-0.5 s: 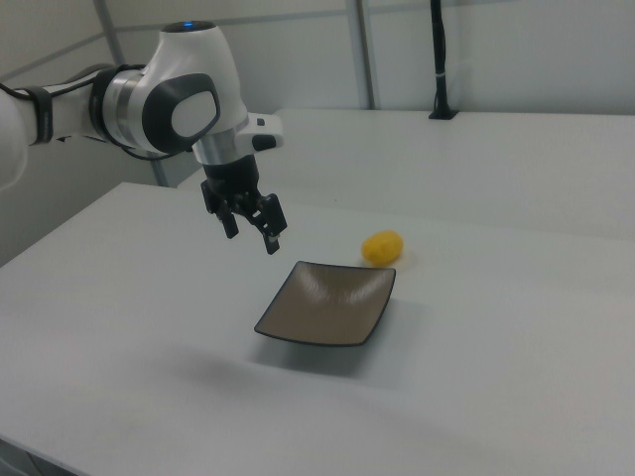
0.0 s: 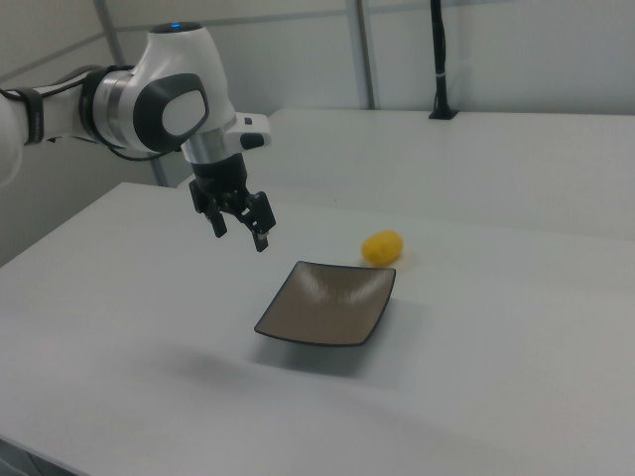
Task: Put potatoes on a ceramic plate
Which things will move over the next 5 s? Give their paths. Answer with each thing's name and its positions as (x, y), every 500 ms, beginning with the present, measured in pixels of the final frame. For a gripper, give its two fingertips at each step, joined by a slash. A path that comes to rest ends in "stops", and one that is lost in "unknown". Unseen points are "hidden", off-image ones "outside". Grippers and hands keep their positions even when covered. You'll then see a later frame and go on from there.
yellow potato: (382, 248) (382, 248) (382, 248) (382, 248) (382, 248) (382, 248) (384, 248) (388, 248) (392, 248) (390, 221) (375, 204)
gripper: (262, 248)/(224, 236) (287, 220)/(253, 205) (317, 207)/(289, 186) (352, 200)/(325, 179) (380, 211)/(353, 192) (393, 238)/(366, 222) (401, 253)/(374, 237) (402, 263)/(377, 250) (403, 261)/(384, 251) (402, 232)/(383, 221) (393, 218)/(373, 207)

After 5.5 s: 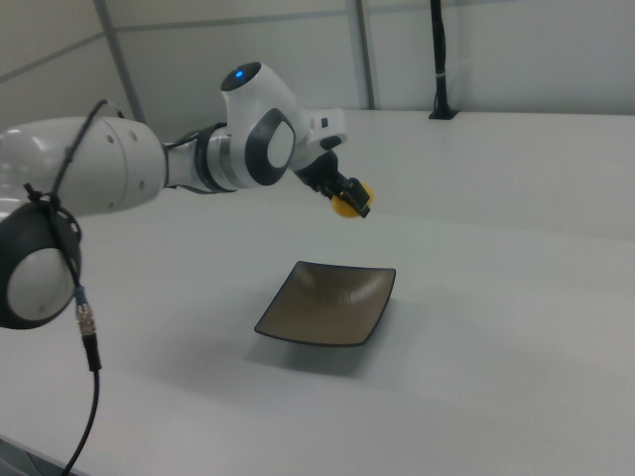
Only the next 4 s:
yellow potato: (352, 199) (310, 238) (309, 268) (317, 296) (320, 301) (323, 303) (325, 308) (326, 313) (327, 316)
gripper: (365, 215)/(341, 206) (323, 254)/(298, 248) (318, 255)/(283, 250) (308, 253)/(273, 246) (281, 250)/(244, 243) (267, 240)/(226, 226) (244, 229)/(204, 215) (234, 222)/(193, 211) (232, 223)/(190, 215)

